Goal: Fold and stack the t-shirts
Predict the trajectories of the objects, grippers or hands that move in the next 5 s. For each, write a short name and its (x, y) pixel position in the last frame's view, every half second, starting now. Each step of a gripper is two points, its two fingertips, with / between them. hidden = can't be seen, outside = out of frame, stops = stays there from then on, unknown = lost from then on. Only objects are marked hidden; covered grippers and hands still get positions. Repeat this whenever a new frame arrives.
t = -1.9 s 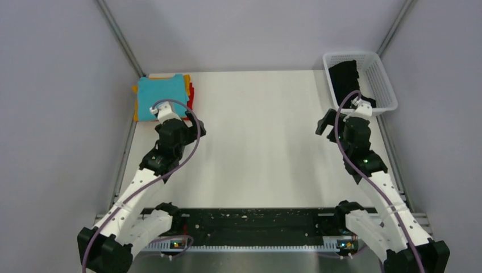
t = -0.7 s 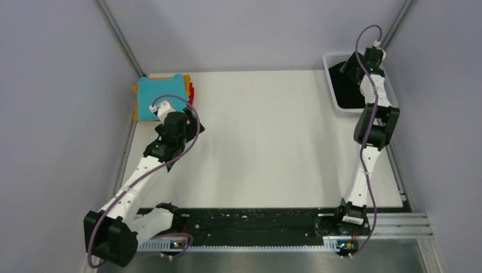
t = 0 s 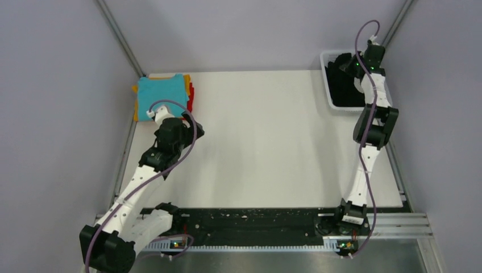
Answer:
black t-shirt: (346, 81) (313, 36) (247, 105) (253, 139) (256, 153) (256, 153) (256, 153) (256, 153) (256, 153) (257, 149) (247, 103)
robot's left gripper: (182, 137)/(200, 126) (181, 136)/(200, 126) (173, 138)/(192, 127) (186, 151)/(205, 142) (206, 159)/(222, 152) (220, 154)/(231, 149) (229, 148)/(229, 147) (227, 134)/(227, 134) (224, 132)/(224, 132) (218, 118)/(218, 118) (175, 61)/(175, 61)
robot's right gripper: (340, 68)/(340, 69) (299, 13)/(299, 13) (267, 79)/(273, 78) (299, 119)/(321, 121) (294, 118)/(316, 119) (293, 122)/(314, 122) (293, 120)/(314, 121) (289, 104)/(310, 106) (277, 104)/(292, 105) (279, 102)/(280, 102) (310, 37)/(311, 37)

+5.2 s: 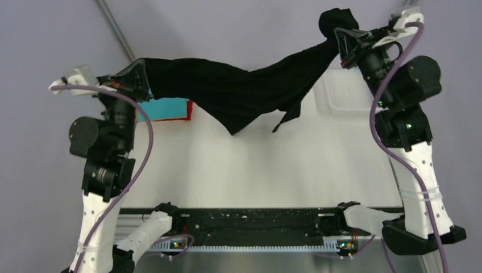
black t-shirt: (242, 81) (255, 113) (264, 139) (258, 149) (258, 149) (258, 149) (262, 143) (266, 135) (268, 132) stops
robot's left gripper: (141, 58)/(141, 58) (71, 69)/(71, 69) (140, 63)/(140, 63) (173, 118)/(192, 108) (202, 109)/(219, 101) (209, 123)/(225, 116) (225, 157)/(242, 149) (225, 146)/(245, 139) (186, 168)/(205, 157) (193, 176)/(207, 170) (202, 167)/(208, 164)
robot's right gripper: (337, 27)/(338, 27) (387, 33)/(388, 33) (325, 34)/(326, 34) (288, 87)/(309, 85) (280, 123)/(300, 124) (285, 151)/(305, 156) (270, 109)/(289, 112) (260, 95)/(277, 94) (276, 105)/(297, 105) (290, 124)/(312, 127) (292, 127)/(314, 131)

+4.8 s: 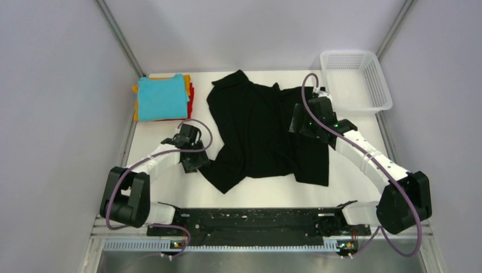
black t-shirt: (268, 132) (268, 132) (268, 132) (268, 132) (268, 132) (268, 132) (263, 125) (256, 117) (240, 118) (222, 150) (232, 161)
robot's left gripper: (197, 171)/(209, 166) (205, 167)/(205, 167) (202, 167)/(202, 167) (198, 165)/(198, 165) (200, 168)/(200, 168) (200, 166)/(200, 166) (197, 160)/(197, 160) (176, 104)/(176, 104) (100, 62)/(100, 62) outside (136, 20)/(136, 20)
robot's right gripper: (291, 126)/(313, 131) (294, 132)/(316, 137) (303, 147)/(325, 154) (311, 169)/(332, 181) (315, 177)/(332, 189) (320, 180)/(327, 185) (323, 174)/(323, 175) (339, 111)/(339, 111) (393, 57)/(394, 57) (440, 69)/(440, 69) (371, 75)/(372, 75)

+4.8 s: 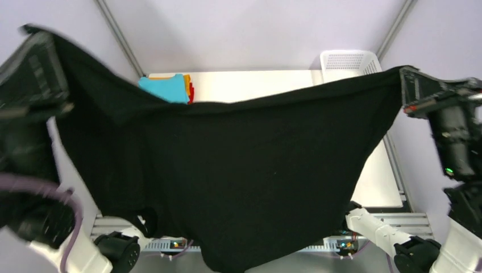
black t-shirt: (224, 157) (246, 168) (260, 174) (260, 172) stops
robot's left gripper: (48, 25)/(48, 25) (195, 86)/(195, 86) (203, 94)/(203, 94) (204, 85)/(204, 85) (199, 87)/(199, 87) (195, 86)/(211, 83) (197, 104)/(215, 99) (206, 113)/(215, 109) (210, 115)/(216, 111) (216, 111)/(216, 111) (220, 102)/(220, 102)
robot's right gripper: (403, 65)/(404, 65) (339, 109)/(340, 109) (326, 115)/(327, 116) (328, 109)/(329, 109) (328, 108)/(330, 108) (322, 100)/(334, 107) (295, 108)/(315, 114) (289, 133)/(308, 138) stops

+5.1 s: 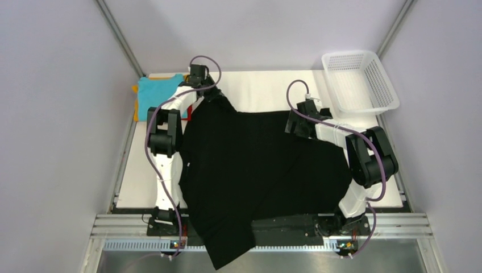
black t-shirt: (260, 168) (261, 167) (261, 167) (261, 167) (258, 165) (257, 162) (258, 156) (256, 144) (256, 141) stops
robot's left gripper: (223, 96)/(223, 96) (235, 90)/(250, 84) (210, 101)/(228, 95) (205, 129)/(223, 123) (200, 133)/(218, 126) (200, 132)/(217, 125) (203, 119)/(220, 112) (206, 104)/(222, 97) (208, 95)/(223, 87) (204, 99)/(222, 92) (192, 190)/(213, 183)
robot's right gripper: (290, 130)/(309, 135) (290, 130)/(309, 135) (293, 131)/(313, 135) (292, 114)/(311, 119) (289, 104)/(307, 109) (288, 89)/(307, 94) (297, 117)/(316, 122) (298, 115)/(317, 120) (298, 109)/(317, 114) (300, 102)/(321, 107) (306, 136)/(328, 142)

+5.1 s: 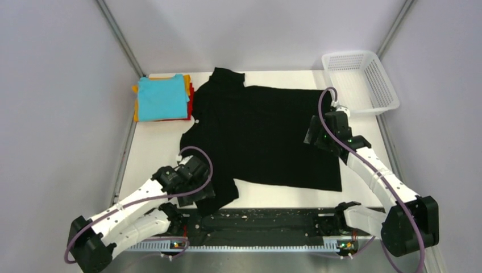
black t-shirt: (255, 138) (255, 138) (255, 138) (255, 138) (255, 138) (255, 138) (256, 139) (257, 141) (258, 139) (258, 132) (258, 125)
robot's left gripper: (193, 203)/(213, 196) (197, 213)/(211, 209) (207, 210)/(207, 210) (210, 206)/(210, 206) (209, 203)/(209, 203) (211, 200)/(211, 200) (210, 208)/(210, 208) (208, 218)/(208, 218) (224, 183)/(224, 183) (217, 145)/(217, 145) (210, 124)/(210, 124)
robot's right gripper: (307, 137)/(328, 144) (308, 141)/(330, 147) (316, 141)/(337, 150) (322, 165)/(338, 182) (325, 175)/(337, 193) (333, 182)/(334, 182) (335, 178)/(335, 178) (340, 178)/(340, 179) (335, 174)/(335, 175) (334, 154)/(335, 155) (337, 142)/(338, 142)

